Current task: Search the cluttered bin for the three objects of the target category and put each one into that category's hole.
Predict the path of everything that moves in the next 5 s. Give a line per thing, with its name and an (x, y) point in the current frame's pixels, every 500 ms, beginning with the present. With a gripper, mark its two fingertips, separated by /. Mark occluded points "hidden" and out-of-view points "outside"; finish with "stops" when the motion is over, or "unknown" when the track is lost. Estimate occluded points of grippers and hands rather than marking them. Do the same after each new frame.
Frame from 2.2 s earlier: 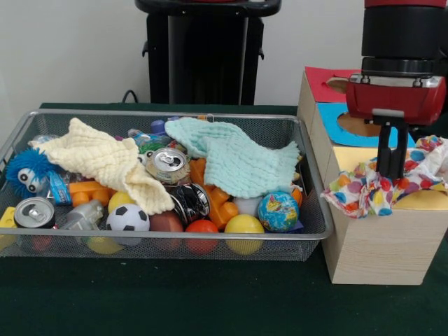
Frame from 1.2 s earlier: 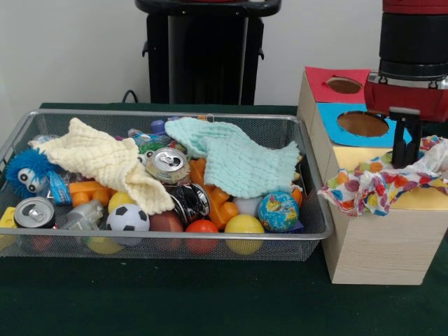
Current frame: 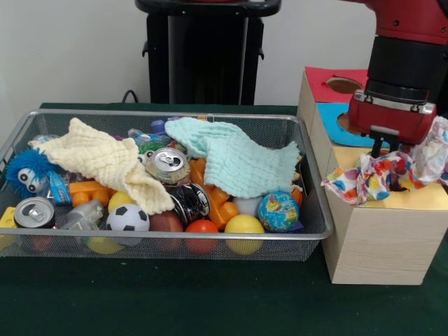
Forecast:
polka-dot crumpled paper napkin: (395, 169) (393, 168) (394, 174) (395, 177) (395, 173) (395, 167) (394, 167) (394, 166) (395, 162) (396, 160) (396, 157)
gripper: (370, 182)/(370, 182) (365, 194)/(365, 194) (366, 211)/(366, 211) (371, 217)/(371, 217) (369, 201)/(369, 201) (373, 187)/(373, 187) (377, 183)/(377, 183) (382, 173)/(382, 173) (390, 161)/(390, 161) (394, 145)/(394, 145) (403, 92)/(403, 92)

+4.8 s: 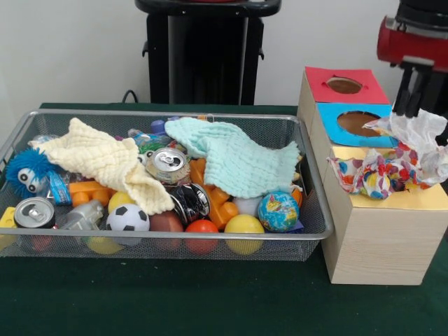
polka-dot crumpled paper napkin: (396, 158) (396, 155) (396, 155) (396, 155) (397, 156) (397, 156) (398, 158) (398, 159) (396, 159) (391, 163) (383, 170)
gripper: (397, 118)/(397, 118) (406, 76)/(406, 76) (406, 83)/(406, 83) (410, 106)/(410, 106) (417, 111)/(417, 111) (424, 122)/(424, 122) (426, 150)/(426, 150) (421, 156)/(421, 156) (428, 147)/(428, 147) (417, 153)/(417, 153) (397, 165)/(397, 165)

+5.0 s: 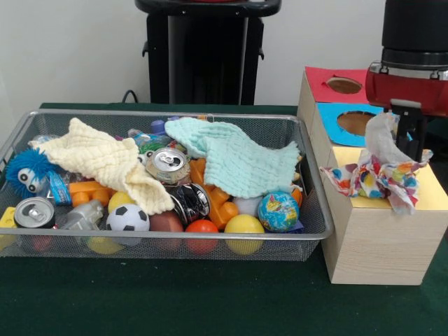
gripper: (400, 163)/(400, 163) (390, 174)/(390, 174) (386, 181)/(386, 181) (383, 189)/(383, 189) (366, 204)/(366, 204) (368, 208)/(368, 208) (376, 179)/(376, 179) (393, 116)/(393, 116) (396, 116)/(396, 116) (389, 167)/(389, 167) (369, 190)/(369, 190)

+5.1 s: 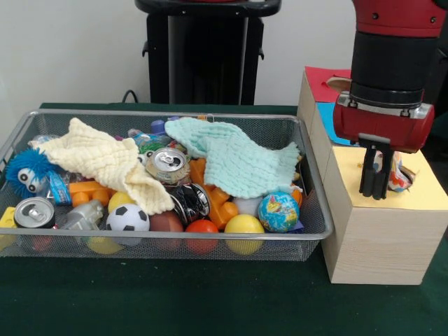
gripper: (366, 195)/(366, 195) (367, 196)/(367, 196) (365, 191)/(365, 191) (367, 165)/(367, 165) (373, 153)/(373, 153) (418, 181)/(418, 181) (427, 198)/(427, 198) (413, 150)/(413, 150) (393, 144)/(393, 144) (396, 137)/(396, 137) (415, 115)/(415, 115)

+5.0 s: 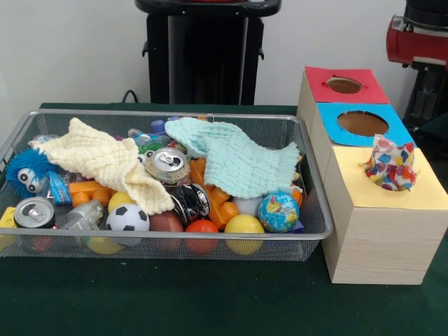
gripper: (414, 116)/(414, 116) (412, 127)/(412, 127) (395, 142)/(395, 142) (392, 153)/(392, 153) (386, 167)/(386, 167) (372, 182)/(372, 182) (371, 176)/(371, 176) (374, 168)/(374, 168) (390, 178)/(390, 178) (393, 198)/(393, 198) (395, 186)/(395, 186)

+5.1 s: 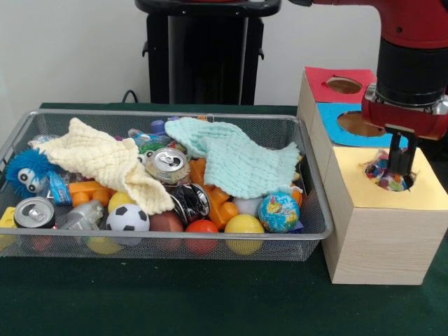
polka-dot crumpled paper napkin: (388, 172) (392, 175) (398, 177) hidden hidden hidden hidden hidden hidden hidden hidden
gripper: (393, 175)/(393, 175) (384, 166)/(384, 166) (378, 191)/(378, 191) (368, 201)/(368, 201) (380, 169)/(380, 169) (405, 117)/(405, 117) (364, 88)/(364, 88) (275, 85)/(275, 85) (183, 92)/(163, 83) (131, 94)/(108, 82) (115, 118)/(94, 106)

